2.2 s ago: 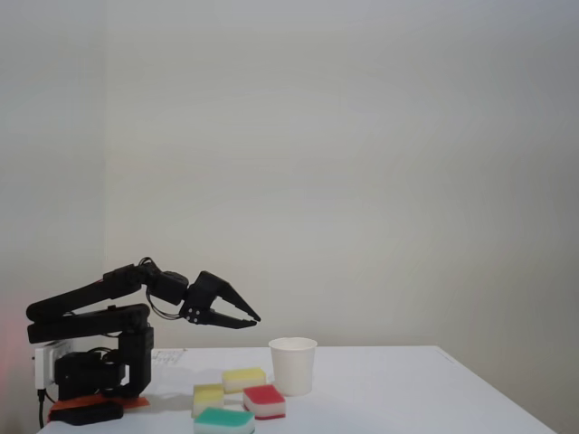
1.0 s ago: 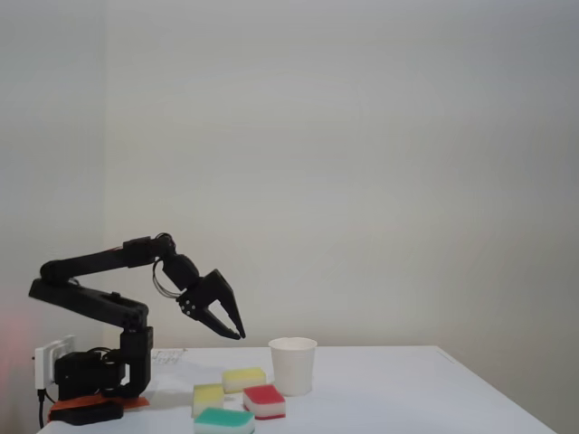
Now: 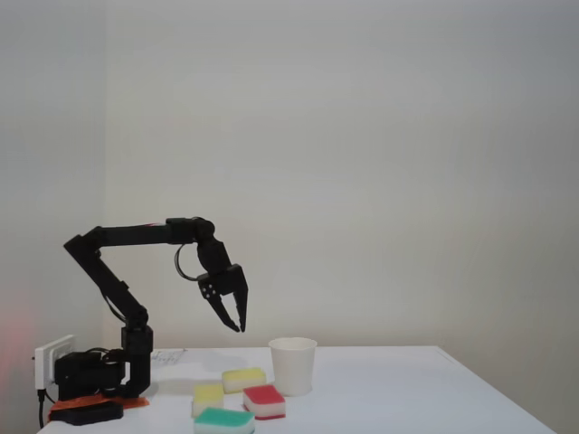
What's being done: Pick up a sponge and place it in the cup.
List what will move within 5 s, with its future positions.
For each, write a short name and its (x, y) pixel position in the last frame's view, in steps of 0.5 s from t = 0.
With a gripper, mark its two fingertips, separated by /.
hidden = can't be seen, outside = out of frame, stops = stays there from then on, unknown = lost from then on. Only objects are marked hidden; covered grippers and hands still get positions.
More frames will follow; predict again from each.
black robot gripper: (239, 331)/(243, 331) (245, 340)/(250, 340) (247, 348)/(252, 349) (246, 355)/(250, 356) (238, 356)/(242, 358) (231, 360)/(235, 362) (240, 358)/(246, 361) (230, 353)/(251, 361) (225, 358)/(249, 367) (222, 365)/(246, 376) (222, 371)/(244, 383)

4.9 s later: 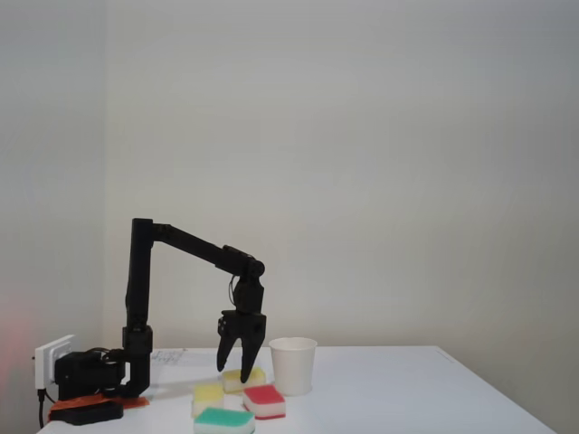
yellow and white sponge: (244, 380) (246, 380) (248, 373) (252, 361) (253, 347) (248, 327) (258, 309) (280, 307) (300, 318) (300, 327) (296, 336)
black robot gripper: (220, 371)/(243, 382) (233, 371)/(248, 384) (240, 365)/(252, 377) (244, 354)/(255, 364) (244, 341)/(257, 349) (238, 322)/(252, 327) (249, 306)/(262, 305) (272, 304)/(285, 303) (291, 313)/(304, 312) (285, 324)/(307, 321) (274, 335)/(308, 329)

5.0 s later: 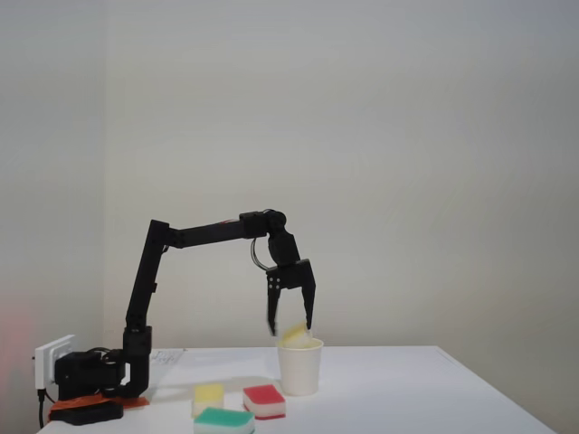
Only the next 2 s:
black robot gripper: (274, 335)/(308, 329) (259, 327)/(311, 321) (286, 313)/(308, 306) (301, 293)/(307, 290) (301, 282)/(306, 280)

